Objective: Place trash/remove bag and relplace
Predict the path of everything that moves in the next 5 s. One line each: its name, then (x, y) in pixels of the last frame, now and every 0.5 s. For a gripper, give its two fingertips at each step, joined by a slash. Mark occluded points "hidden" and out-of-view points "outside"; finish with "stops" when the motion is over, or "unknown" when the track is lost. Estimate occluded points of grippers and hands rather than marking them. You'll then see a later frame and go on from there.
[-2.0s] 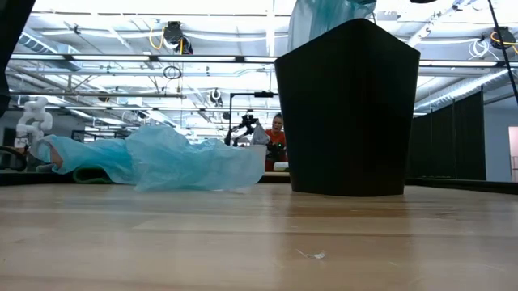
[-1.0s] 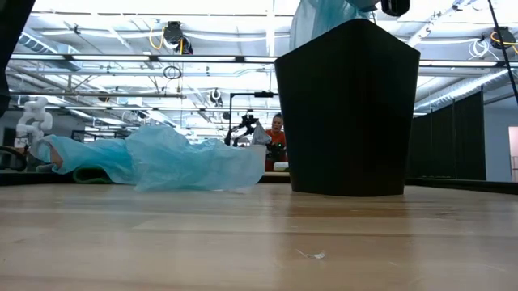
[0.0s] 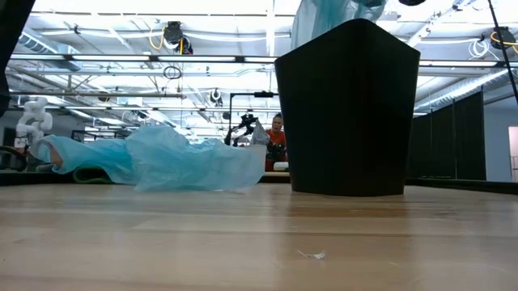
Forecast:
filled blue trash bag: (340, 68) (340, 68) (339, 67) (339, 66) (338, 64) (338, 61) (338, 55) (337, 49) stops

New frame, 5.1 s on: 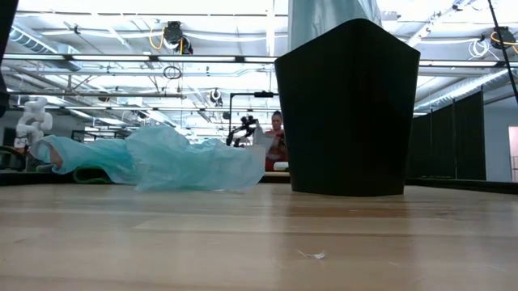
filled blue trash bag: (337, 49) (335, 49) (335, 47) (331, 47) (325, 46) (326, 44) (328, 43) (328, 43) (326, 44) (323, 49) (321, 40)
robot's right gripper: outside outside outside outside outside outside outside outside outside (284, 1)/(285, 18) (264, 1)/(264, 2)

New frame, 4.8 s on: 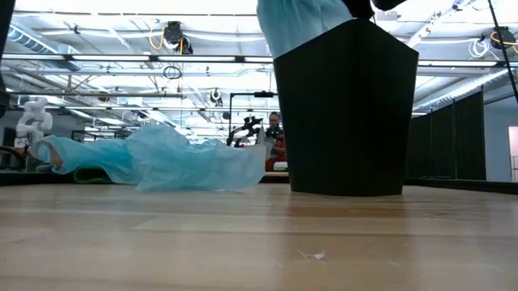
filled blue trash bag: (320, 49) (322, 28) (332, 4) (337, 2) (372, 70) (408, 127) (439, 131) (446, 121) (452, 138) (454, 157) (456, 157)
robot's left gripper: outside outside outside outside outside (236, 0)/outside (220, 15)/(228, 9) (215, 21)/(223, 17) (219, 23)/(227, 17) (205, 69)/(212, 62) (192, 98)/(198, 90)
robot's right gripper: outside/(259, 10) outside outside outside outside (383, 68)/(383, 68) (430, 115)/(430, 115) (456, 47)/(456, 47) (421, 106)/(421, 106) (424, 171)/(424, 171) (424, 178)/(431, 179)

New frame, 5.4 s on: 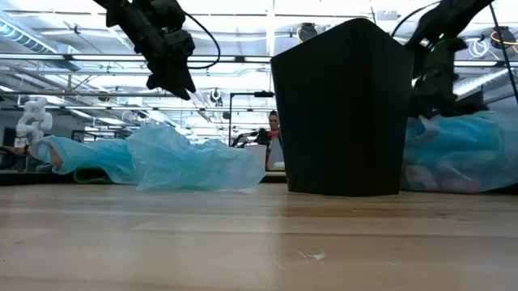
empty blue trash bag: (186, 161) (186, 161) (186, 161) (186, 161) (186, 161) (186, 161) (186, 161) (191, 139) (202, 81) (213, 24) (166, 35)
folded blue plastic bag: (89, 158) (89, 158) (89, 158) (89, 158) (89, 158) (89, 159) (89, 159) (111, 136) (165, 78) (220, 20) (208, 47)
robot's left gripper: (189, 99)/(194, 92) (188, 100)/(196, 91) (168, 99)/(182, 92) (159, 96)/(173, 91) (143, 115)/(173, 110) (144, 127)/(178, 122) (122, 130)/(155, 129) (133, 169)/(163, 169) (188, 157)/(192, 156) (223, 21)/(225, 18) outside
robot's right gripper: (420, 146)/(440, 151) (424, 89)/(443, 98) (414, 41)/(427, 51) (414, 36)/(423, 46) (418, 35)/(427, 44) (424, 36)/(431, 45) (423, 36)/(431, 45) (422, 35)/(431, 45) (422, 35)/(432, 45) (416, 33)/(427, 43) (403, 28)/(417, 39)

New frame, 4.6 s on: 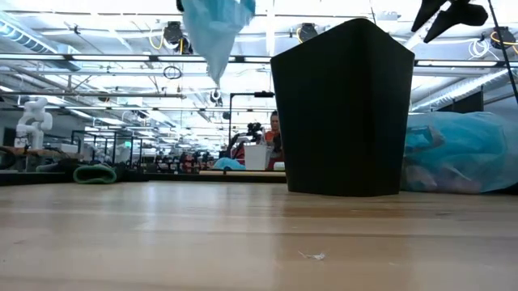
empty blue trash bag: (215, 12) (154, 40) (93, 69) (81, 120) (79, 125) (81, 135) (172, 49) (253, 13) (326, 1) (333, 0) (342, 6)
folded blue plastic bag: (231, 8) (202, 57) (174, 105) (165, 156) (162, 165) (162, 175) stops
robot's left gripper: outside (208, 16)/(210, 15) (141, 78)/(144, 78) (132, 131)/(137, 132) (121, 131)/(132, 133) (122, 126)/(126, 126) (180, 26)/(180, 25) outside outside outside outside
robot's right gripper: (413, 32)/(424, 42) (403, 28)/(417, 40) (401, 32)/(414, 43) (399, 36)/(411, 46) (397, 39)/(409, 48) (393, 41)/(405, 51) (392, 41)/(404, 51) (390, 40)/(402, 50) (387, 45)/(399, 54) (383, 49)/(394, 58) (381, 47)/(391, 56)

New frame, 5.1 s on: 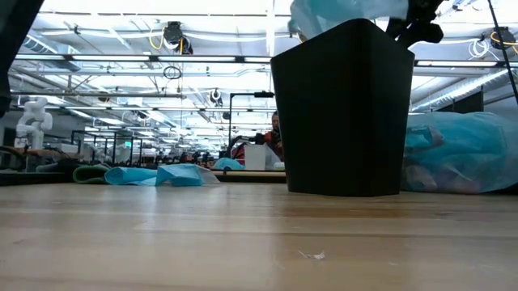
empty blue trash bag: (344, 8) (335, 33) (331, 54) (336, 61) (334, 61) (334, 57) (333, 51) (326, 47) (323, 47) (328, 50) (333, 50)
robot's left gripper: outside outside (347, 0)/(347, 0) (348, 6)/(348, 6) (339, 15)/(341, 13) (346, 5)/outside (342, 3)/outside outside (286, 24)/(293, 8) (273, 58)/(282, 48) (273, 60)/(282, 50)
robot's right gripper: (381, 47)/(391, 56) (381, 47)/(391, 56) (385, 26)/(393, 40) outside/(368, 1) outside outside outside outside outside/(354, 9) (333, 3)/(333, 7) outside

